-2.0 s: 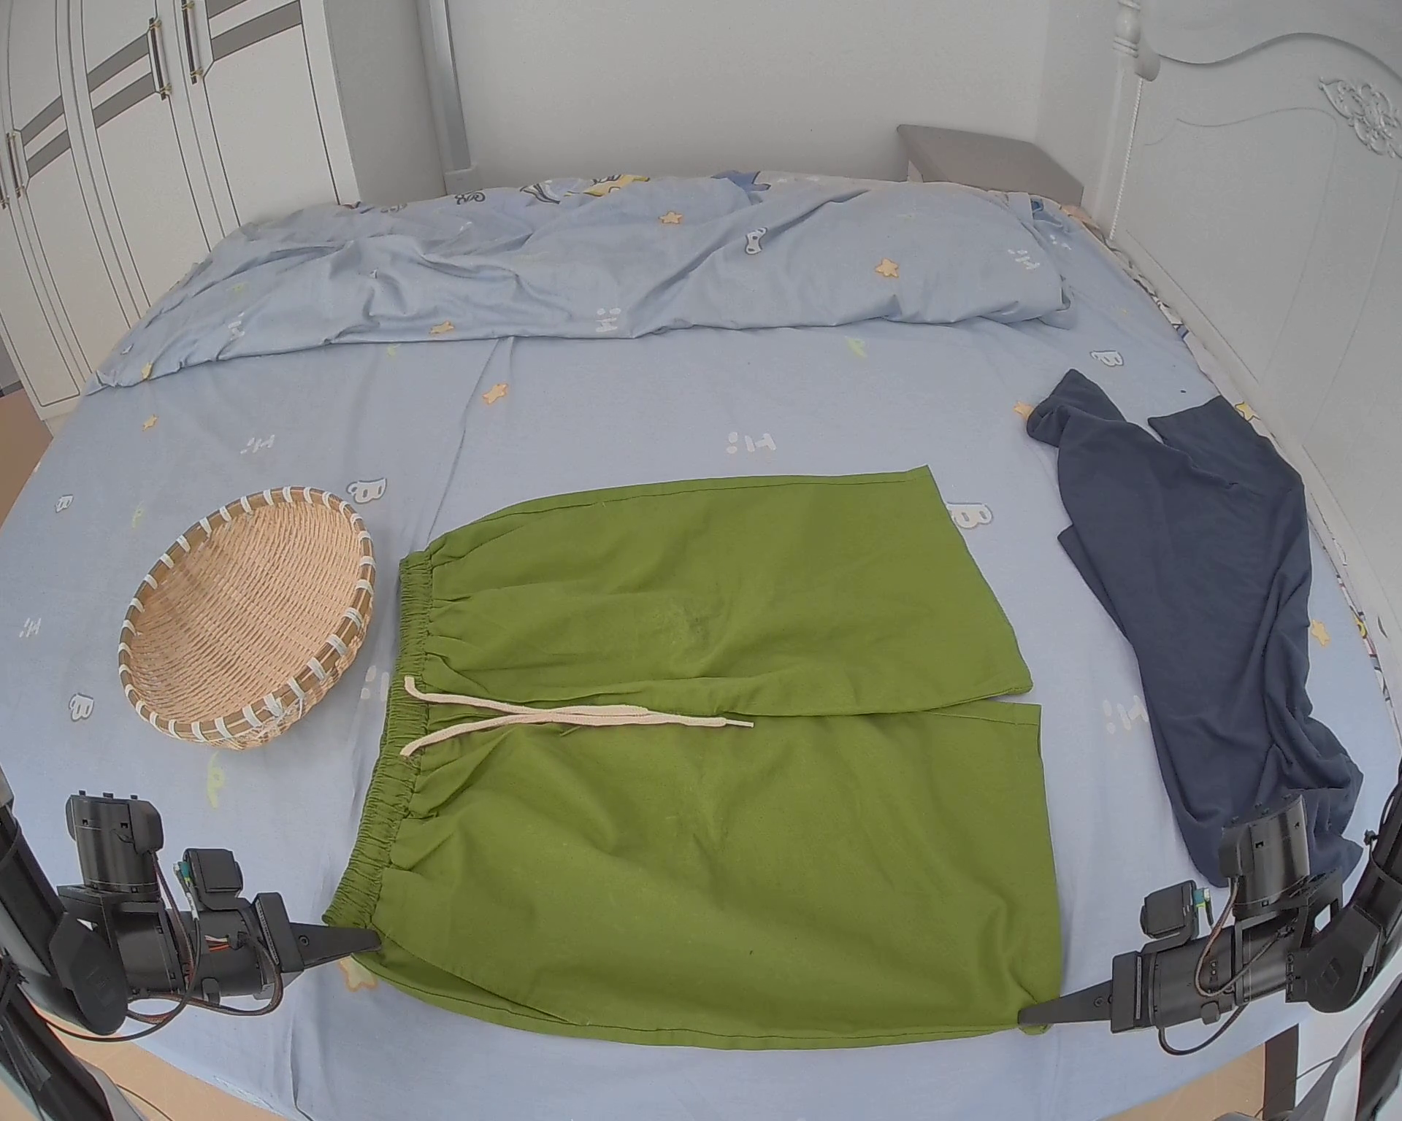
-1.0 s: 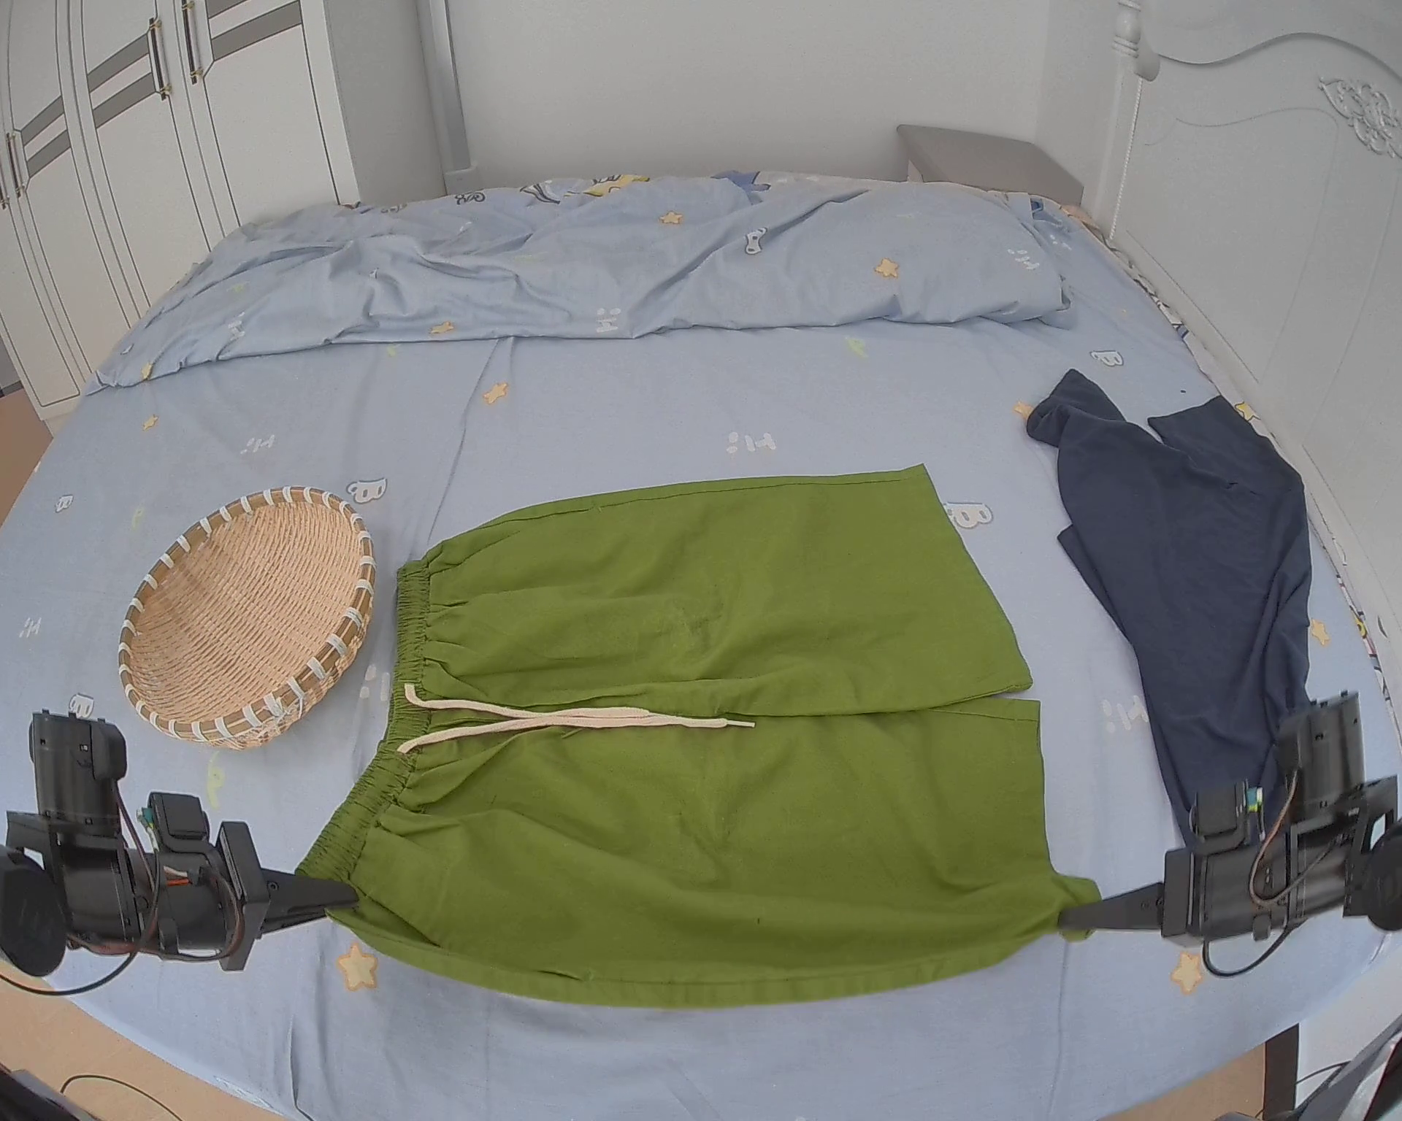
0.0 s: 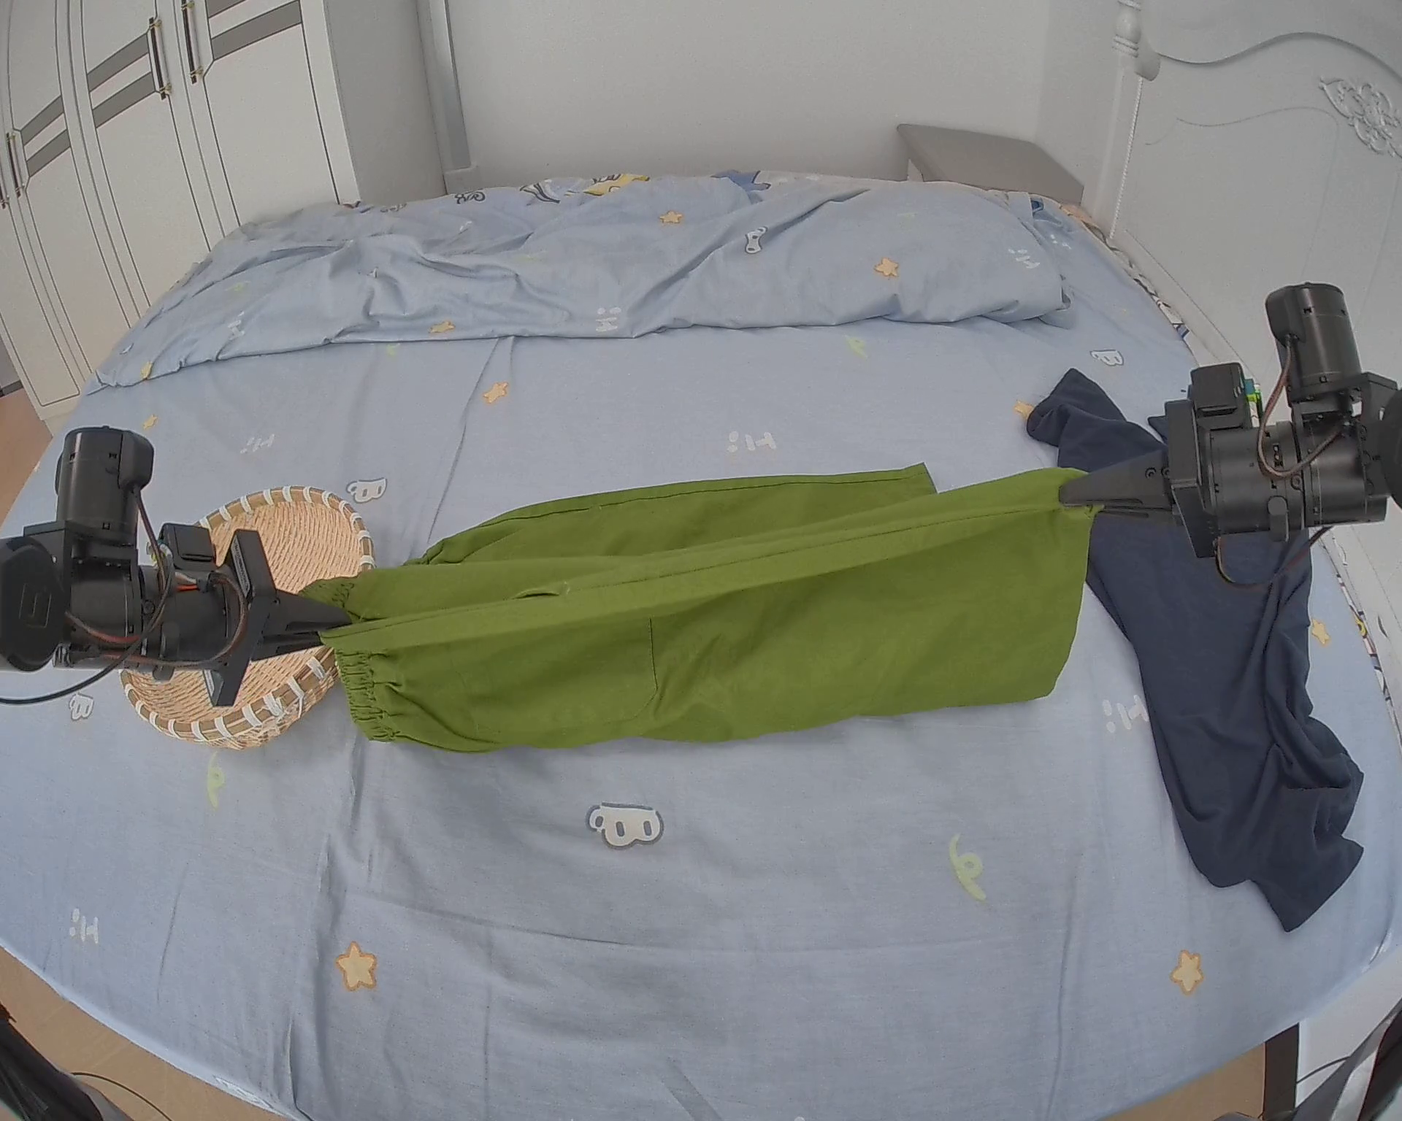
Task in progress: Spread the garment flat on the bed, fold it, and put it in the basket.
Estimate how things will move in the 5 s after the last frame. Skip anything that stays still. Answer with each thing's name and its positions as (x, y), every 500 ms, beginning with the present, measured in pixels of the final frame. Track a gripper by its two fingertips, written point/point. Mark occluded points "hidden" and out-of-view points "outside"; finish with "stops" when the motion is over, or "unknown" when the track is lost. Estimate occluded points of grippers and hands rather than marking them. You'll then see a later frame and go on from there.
green shorts: (719, 609) (719, 593) (719, 580) (701, 593) (710, 584) (714, 574) (714, 577) (710, 589) stops
round wicker basket: (248, 617) (248, 617) (248, 617) (248, 617) (248, 617) (248, 617) (248, 617) (243, 619) (222, 627) stops
robot's left gripper: (332, 621)/(337, 612) (362, 567)/(367, 558) (369, 540)/(375, 532) (378, 539)/(383, 531) (384, 549)/(390, 542) (379, 528)/(384, 521) (383, 531)/(388, 525) (365, 549)/(413, 488) (345, 554)/(401, 488) (376, 568)/(438, 502) (415, 603)/(481, 544)
robot's right gripper: (1063, 494)/(1067, 499) (1025, 432)/(1030, 436) (997, 417)/(1002, 421) (976, 477)/(980, 480) (971, 413)/(975, 415) (966, 413)/(971, 415) (959, 422)/(963, 424) (910, 428)/(961, 450) (918, 455)/(974, 480) (953, 494)/(1006, 527) (968, 503)/(1017, 539)

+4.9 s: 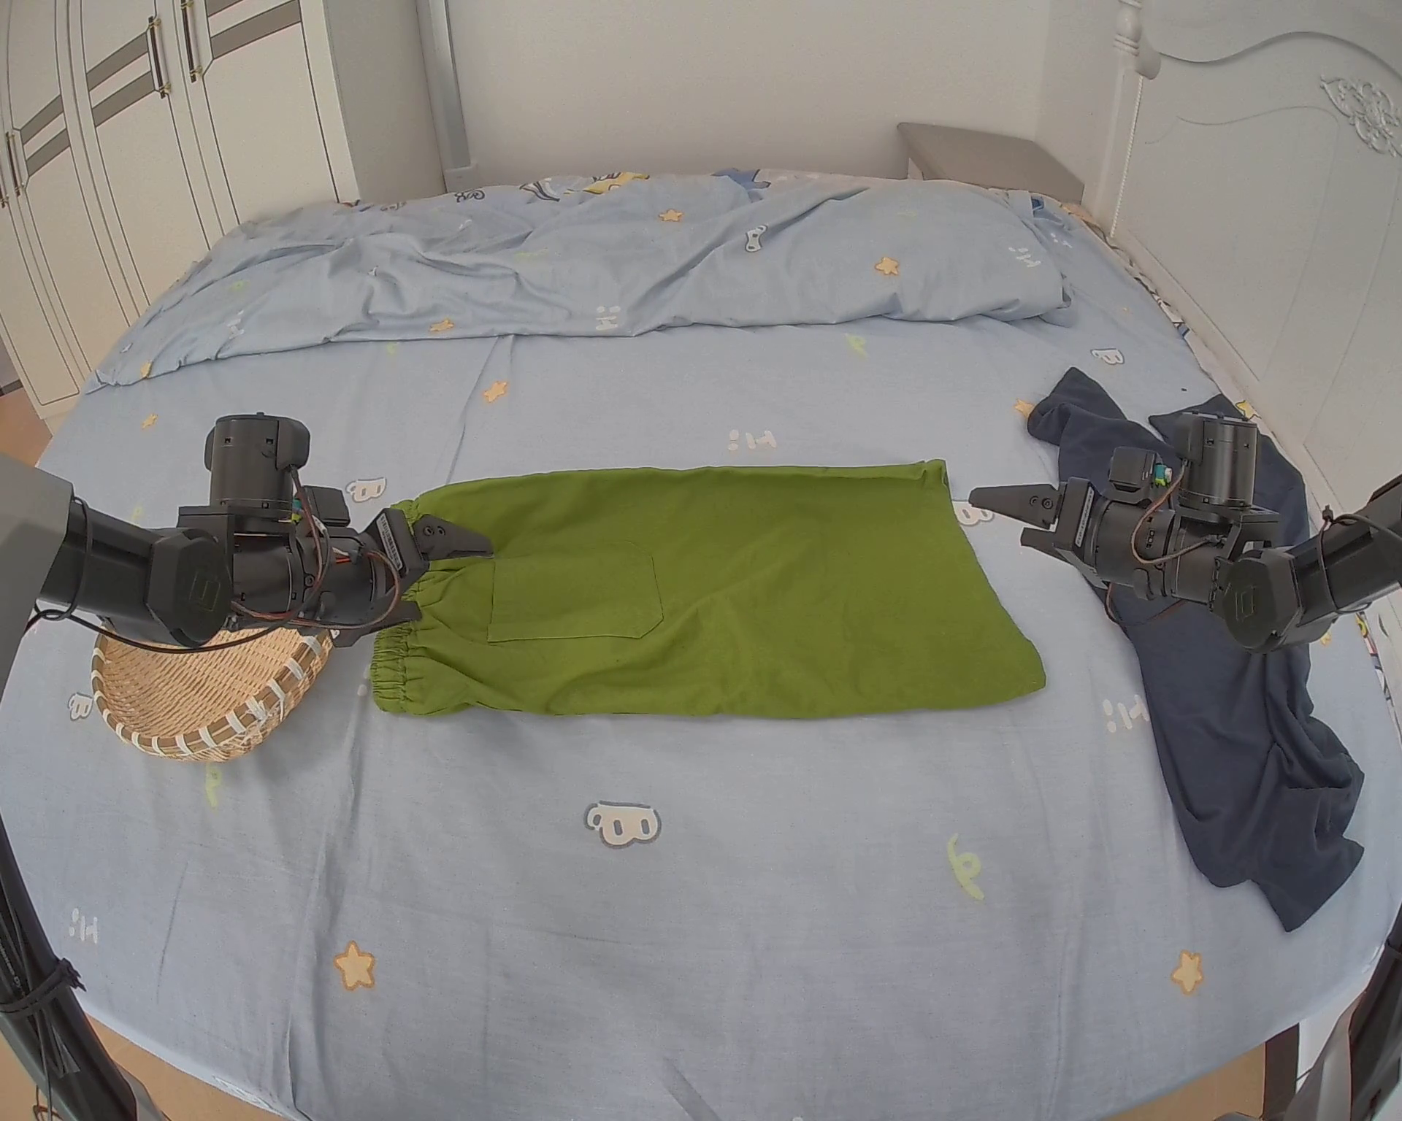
robot's left gripper: (415, 604)/(482, 543) (397, 607)/(462, 548) (376, 611)/(444, 558) (386, 627)/(453, 578) (388, 636)/(457, 592) (390, 635)/(457, 589) (402, 632)/(463, 582) (431, 617)/(440, 610) (428, 604)/(437, 596) (423, 589)/(432, 581) (423, 589)/(432, 581)
robot's right gripper: (967, 501)/(1017, 538) (968, 504)/(1017, 541) (964, 509)/(1013, 545) (960, 515)/(1010, 550) (959, 516)/(1009, 552) (957, 519)/(1007, 554) (958, 519)/(1008, 555) (959, 517)/(1009, 552) (961, 551)/(1017, 588) (953, 570)/(1009, 599) (927, 616)/(976, 645)

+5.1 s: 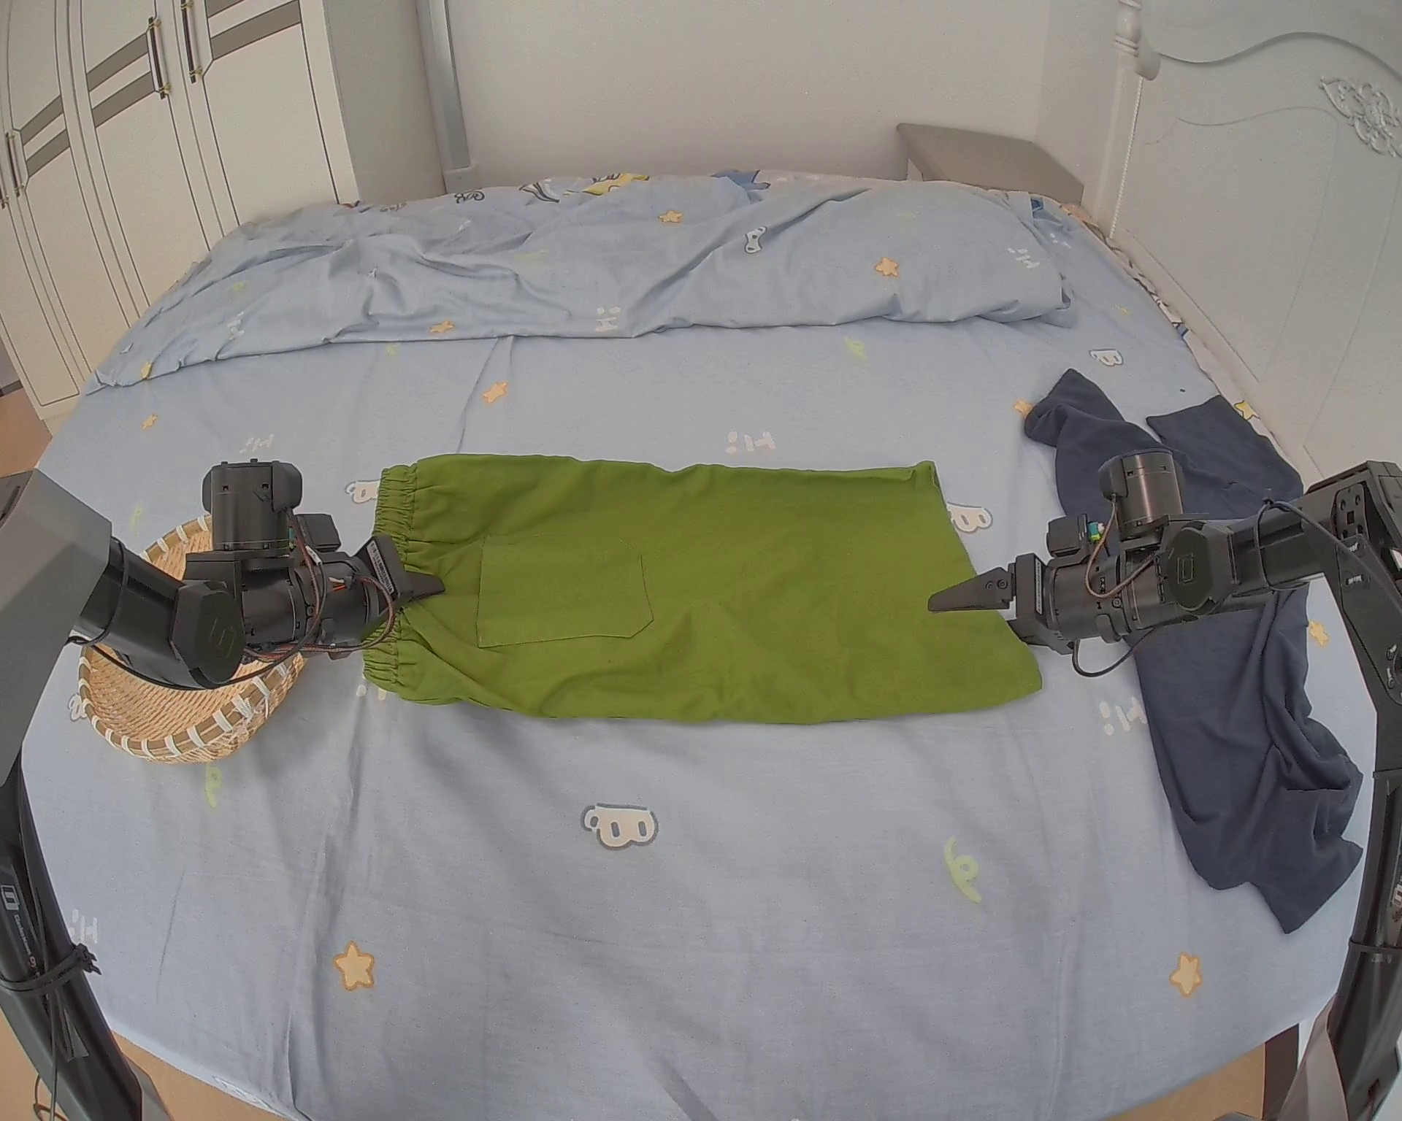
green shorts: (690, 589) (690, 589) (692, 591) (712, 633) (719, 784) (719, 880) (692, 885) (640, 882) (602, 876) (629, 859) (697, 862)
robot's left gripper: (422, 588)/(432, 580) (422, 587)/(431, 579) (422, 593)/(431, 585) (412, 634)/(422, 626) (392, 790)/(403, 784) (384, 885)/(395, 882) (360, 863)/(371, 860) (251, 799)/(262, 796) (269, 768)/(283, 767) (378, 723)/(397, 719) (541, 742)/(565, 735)
robot's right gripper: (922, 621)/(972, 650) (934, 626)/(961, 648) (964, 623)/(968, 626) (1016, 648)/(1020, 652) (1048, 810)/(1052, 813) (1047, 928)/(1050, 929) (1039, 909)/(1070, 917) (1064, 719)/(1099, 744) (1088, 647)/(1121, 681) stops

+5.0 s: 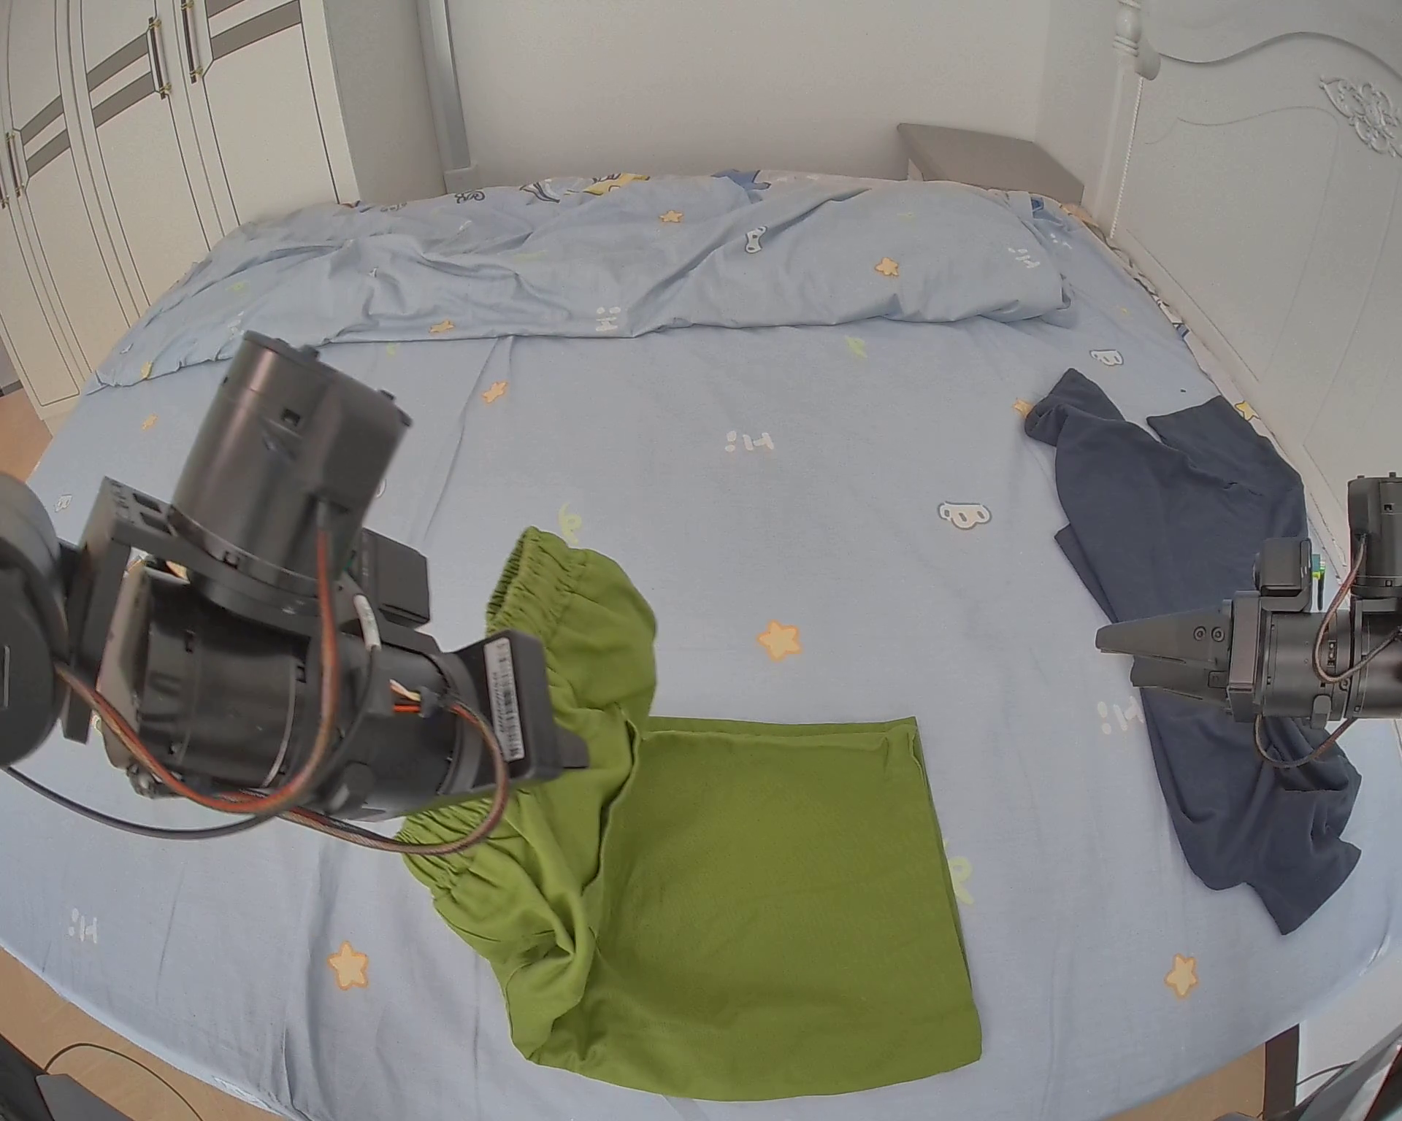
green shorts: (701, 863) (742, 878) (760, 893) (771, 899) (773, 900) (773, 900) (773, 900) (774, 900) (774, 893) (656, 826) (562, 745)
robot's left gripper: (553, 748)/(577, 741) (700, 795)/(727, 787) (809, 820)/(835, 812) (775, 853)/(925, 809) (771, 833)/(916, 761) (556, 863)/(634, 832) (556, 894)/(621, 876) (652, 886)/(722, 860) (684, 882)/(699, 872) (589, 799)/(593, 792) (493, 677)/(496, 668)
robot's right gripper: (1094, 642)/(1127, 674) (1090, 647)/(1124, 680) (1084, 653)/(1119, 686) (1080, 658)/(1116, 691) (1076, 662)/(1112, 694) (1061, 683)/(1095, 709) (1080, 672)/(1106, 695) stops

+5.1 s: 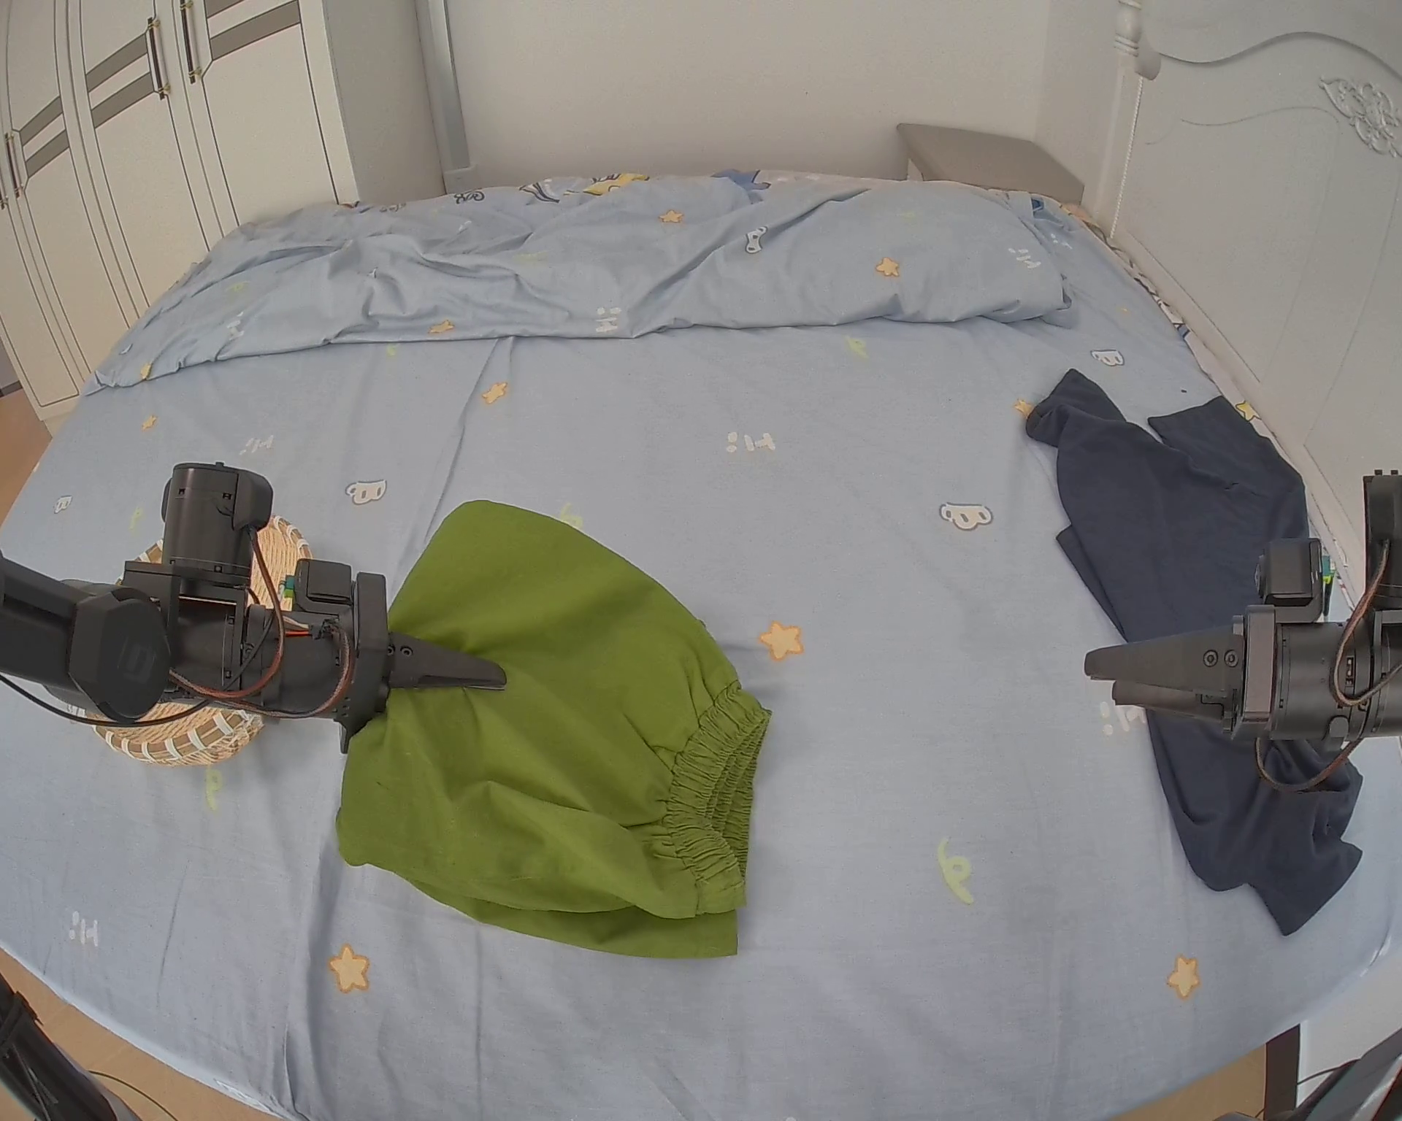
green shorts: (550, 733) (534, 722) (542, 737) (509, 711) (418, 606) (347, 553) (349, 628) (344, 669) stops
round wicker basket: (199, 635) (236, 642) (292, 652) (313, 661) stops
robot's left gripper: (488, 673)/(492, 665) (476, 663)/(479, 654) (488, 692)/(493, 685) (493, 729)/(498, 725) (402, 642)/(408, 642) (271, 500)/(276, 499) (270, 561)/(274, 559) (276, 647)/(282, 643) (214, 655)/(288, 618) (149, 604)/(234, 563) (91, 671)/(156, 619)
robot's right gripper: (1082, 667)/(1108, 691) (1082, 666)/(1108, 691) (1086, 660)/(1111, 685) (1088, 658)/(1113, 683) (1091, 658)/(1115, 683) (1098, 650)/(1121, 675) (1103, 648)/(1125, 673) (1105, 649)/(1125, 673) (1106, 647)/(1127, 671) (1136, 632)/(1149, 654) (1320, 794)/(1293, 736)

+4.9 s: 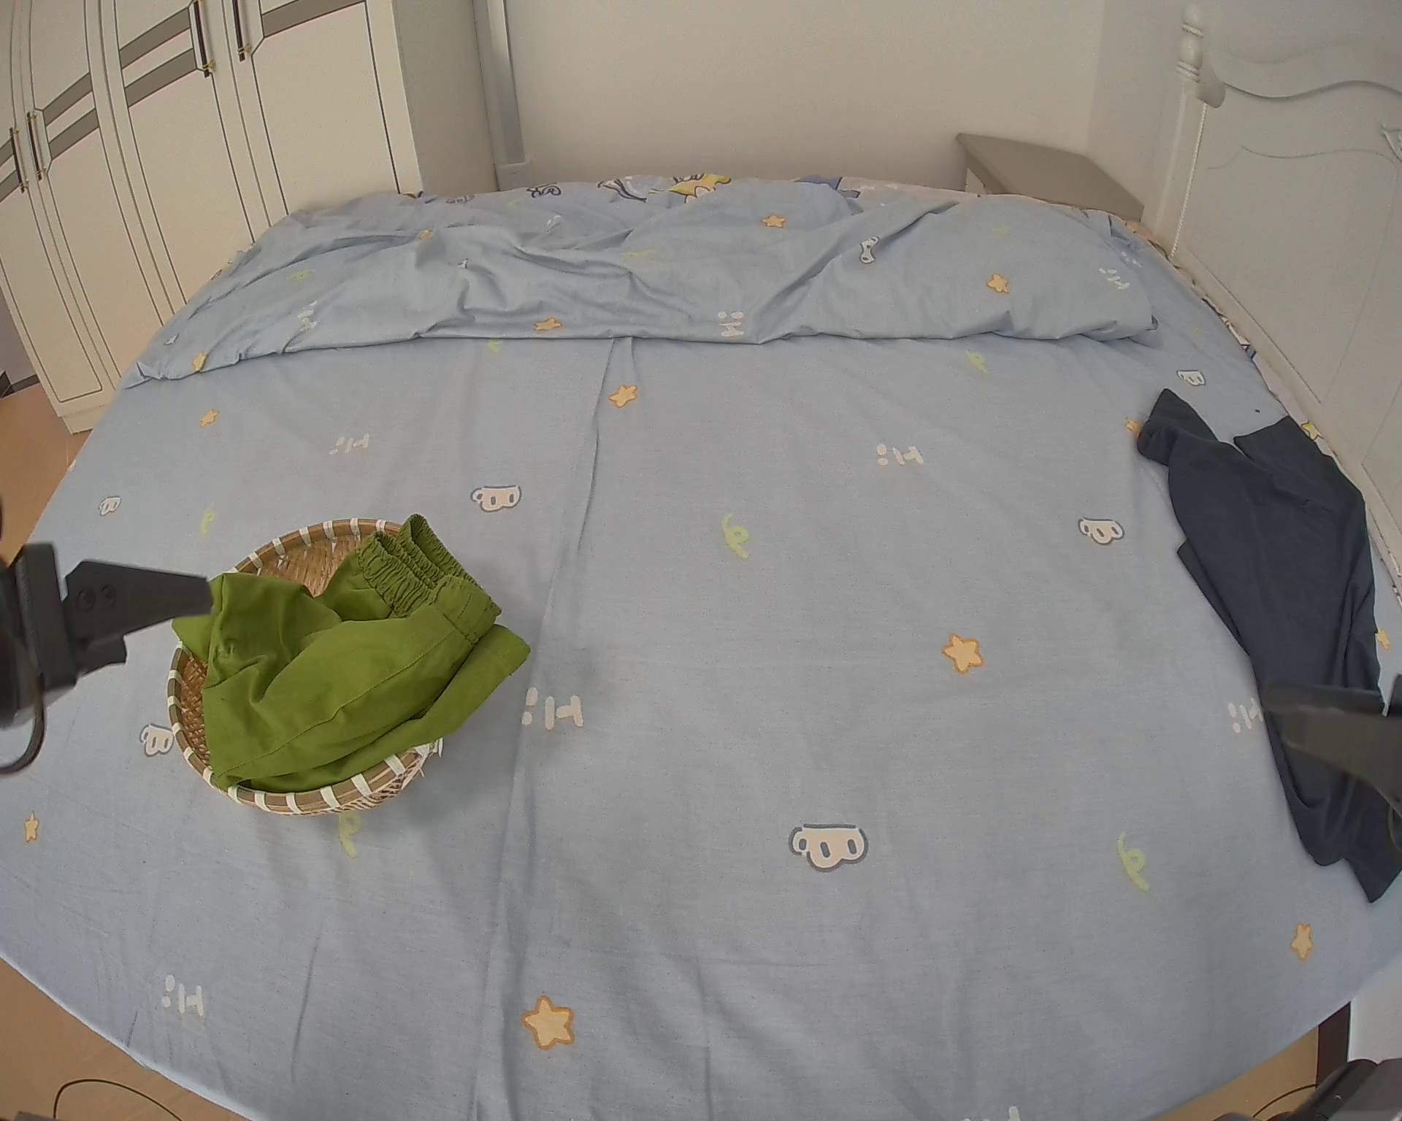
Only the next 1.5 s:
robot's left gripper: (118, 631)/(196, 579) (15, 888)/(23, 856) (45, 934)/(111, 977) (68, 939)/(169, 1001)
robot's right gripper: (1285, 730)/(1262, 695) (1350, 1012)/(1338, 903) (1295, 1083)/(1316, 970) (1320, 931)/(1386, 884)

